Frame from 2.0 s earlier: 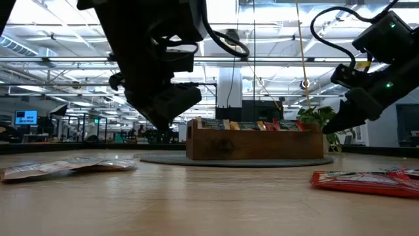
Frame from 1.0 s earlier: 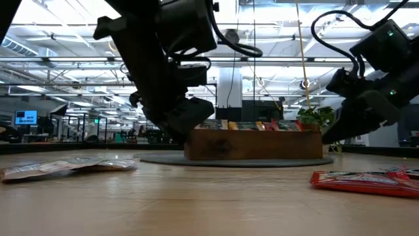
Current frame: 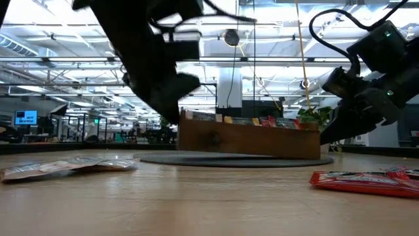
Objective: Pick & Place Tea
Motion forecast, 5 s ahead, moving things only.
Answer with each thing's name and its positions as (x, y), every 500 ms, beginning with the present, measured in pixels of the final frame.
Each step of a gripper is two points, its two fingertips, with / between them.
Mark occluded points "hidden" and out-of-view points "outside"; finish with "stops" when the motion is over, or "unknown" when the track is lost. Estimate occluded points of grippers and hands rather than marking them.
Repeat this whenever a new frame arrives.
red tea packet: (368, 183) (368, 183) (368, 183) (368, 183) (368, 183) (368, 183) (368, 183) (368, 183) (367, 183) (337, 186) (329, 181)
robot's left gripper: (177, 125)/(179, 126) (171, 104)/(172, 105) (176, 139)/(176, 139) (180, 150)/(181, 151) (180, 144)/(181, 144) (184, 152)/(185, 152) (246, 116)/(246, 115) (358, 158)/(359, 159) (347, 166)/(351, 168) (335, 176)/(340, 178) (316, 188)/(318, 189)
robot's right gripper: (308, 143)/(308, 143) (316, 134)/(316, 134) (319, 137)/(319, 137) (320, 137)/(320, 137) (319, 137)/(319, 137) (322, 125)/(322, 125) (373, 81)/(373, 81) outside outside (385, 211)/(385, 211) (367, 182)/(367, 182)

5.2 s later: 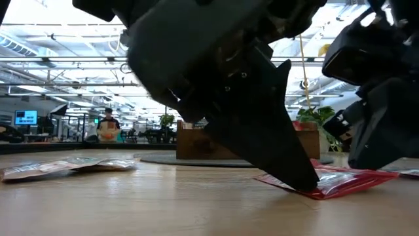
red tea packet: (326, 180) (326, 178) (328, 176) (333, 165) (337, 148) (283, 80) (282, 106) (287, 119) (287, 127) (286, 133) (286, 133)
robot's left gripper: (303, 197)/(304, 198) (290, 210)/(291, 210) (294, 209)/(295, 210) (296, 212)/(297, 214) (298, 138)/(301, 140) (282, 146)/(284, 150) (275, 152)/(276, 156) (272, 154)/(273, 158) (271, 152)/(272, 156) (271, 152)/(272, 156) (136, 63)/(133, 60)
robot's right gripper: (351, 179)/(351, 179) (338, 174)/(334, 181) (330, 182)/(327, 194) (339, 198)/(334, 203) (330, 156)/(329, 156) (286, 80)/(286, 80) (282, 103)/(282, 103) (287, 114)/(287, 114) (286, 115)/(286, 115) (285, 112)/(284, 113) (288, 53)/(280, 59)

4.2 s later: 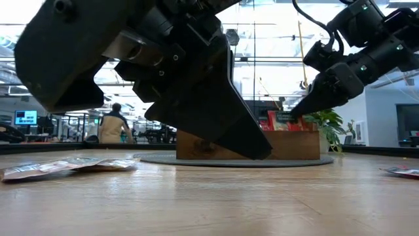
beige tea packet: (100, 165) (100, 165) (100, 165) (110, 166) (117, 167) (119, 167) (148, 170) (204, 173) (205, 170) (210, 167) (229, 162)
beige tea packet: (51, 169) (51, 169) (51, 169) (50, 168) (49, 167) (47, 167) (58, 168) (56, 176) stops
robot's left gripper: (271, 152)/(272, 156) (251, 148)/(251, 152) (61, 85)/(56, 83) (9, 186)/(2, 191) (71, 140)/(67, 143) (115, 162)/(114, 166) (152, 179)/(152, 182) (230, 146)/(232, 147) (169, 162)/(168, 165) (184, 179)/(184, 182) (210, 176)/(210, 178)
robot's right gripper: (286, 115)/(285, 116) (275, 87)/(274, 89) (296, 58)/(291, 62) (269, 109)/(266, 110) (264, 113)/(261, 114) (294, 109)/(290, 110) (282, 110)/(278, 112) (278, 152)/(275, 153) (261, 154)/(260, 156) (264, 167)/(261, 176) (257, 156)/(254, 168)

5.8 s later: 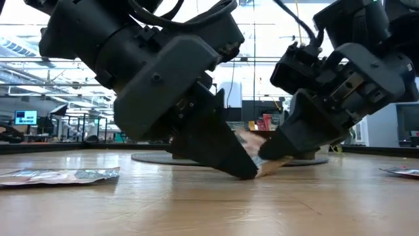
beige tea packet: (259, 155) (253, 84) (255, 26) (258, 12) (257, 18) (251, 42) (247, 65) (247, 73) (246, 75) (233, 81) (211, 81)
robot's left gripper: (240, 191)/(242, 194) outside outside (234, 4)/outside (249, 2)/(249, 1) (236, 16)/(236, 16) (235, 55)/(236, 55) (235, 56)/(236, 55) (234, 57)/(234, 57) (208, 35)/(212, 17) (105, 73)/(101, 70)
robot's right gripper: (255, 163)/(254, 165) (263, 97)/(262, 97) (270, 26)/(270, 26) (272, 27)/(272, 27) (268, 34)/(268, 34) (296, 38)/(281, 48) (274, 24)/(259, 42) (251, 54)/(241, 65) (249, 52)/(248, 53) (240, 77)/(240, 77) (213, 67)/(213, 67)

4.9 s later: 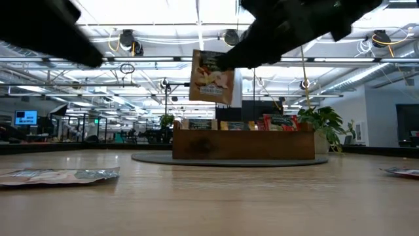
red tea packet: (407, 173) (407, 173) (407, 173) (407, 173) (407, 173) (407, 173) (407, 173) (407, 173) (407, 173) (401, 172) (391, 172)
beige tea packet: (212, 77) (209, 94) (205, 111) (204, 110) (201, 119) (198, 131) (200, 136) stops
robot's left gripper: (119, 57)/(110, 50) (114, 84)/(110, 83) (119, 91)/(117, 91) (121, 91)/(116, 91) (117, 93)/(111, 93) (114, 98)/(108, 98) (113, 98)/(107, 99) (197, 45)/(195, 42) (330, 105)/(332, 103) (318, 127)/(320, 126) (320, 123)/(322, 122)
robot's right gripper: (216, 64)/(216, 64) (210, 81)/(210, 81) (205, 99)/(205, 99) (202, 95)/(202, 95) (199, 119)/(199, 119) (198, 120)/(198, 120) (200, 91)/(200, 92) (347, 36)/(346, 37) outside outside (403, 174)/(403, 174)

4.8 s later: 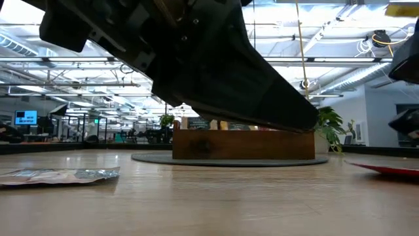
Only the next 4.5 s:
red tea packet: (393, 170) (389, 173) (385, 176) (381, 179) (372, 178) (363, 177) (352, 181) (359, 181) (368, 180) (367, 180)
robot's left gripper: (319, 125)/(321, 124) (316, 127)/(319, 125) (316, 130)/(319, 128) (316, 134)/(318, 132) (310, 136)/(313, 135) (314, 129)/(316, 128) (322, 130)/(325, 129) (314, 196)/(317, 196) (301, 193)/(303, 193) (326, 166)/(329, 166)
robot's right gripper: outside (383, 183)/(383, 183) outside outside outside (401, 187)/(401, 187) (346, 186)/(346, 186) (355, 188)/(355, 188) (377, 170)/(377, 170) (375, 149)/(375, 149)

